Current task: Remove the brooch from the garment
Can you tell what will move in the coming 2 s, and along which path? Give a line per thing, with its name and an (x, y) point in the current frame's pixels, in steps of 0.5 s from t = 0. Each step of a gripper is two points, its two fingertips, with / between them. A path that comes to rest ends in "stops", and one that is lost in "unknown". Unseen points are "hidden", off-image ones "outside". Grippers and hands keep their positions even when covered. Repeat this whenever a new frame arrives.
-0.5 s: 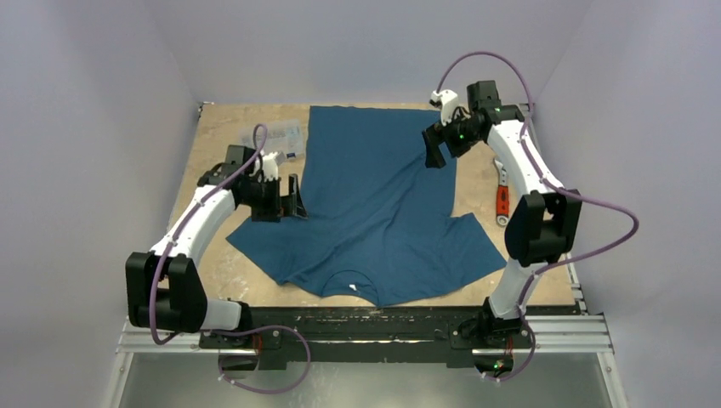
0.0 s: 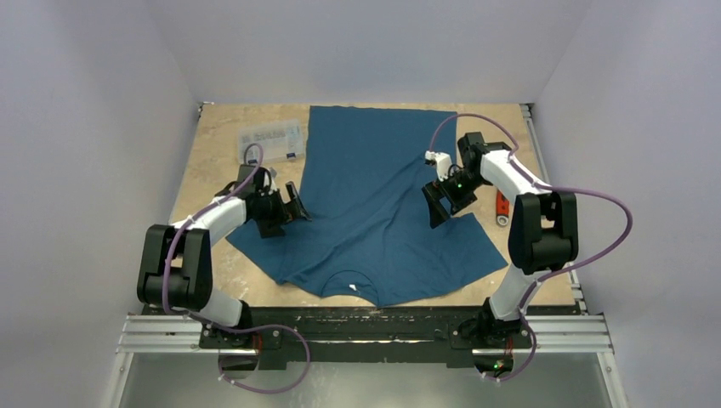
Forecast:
robot's left gripper: (283, 232)/(309, 219) (271, 233)/(299, 219) (257, 195)/(283, 215) (254, 188)/(272, 214) (249, 191)/(269, 216)
robot's right gripper: (432, 226)/(452, 214) (447, 248)/(466, 231) (454, 255)/(473, 236) (456, 257)/(474, 238) (451, 251)/(470, 232)

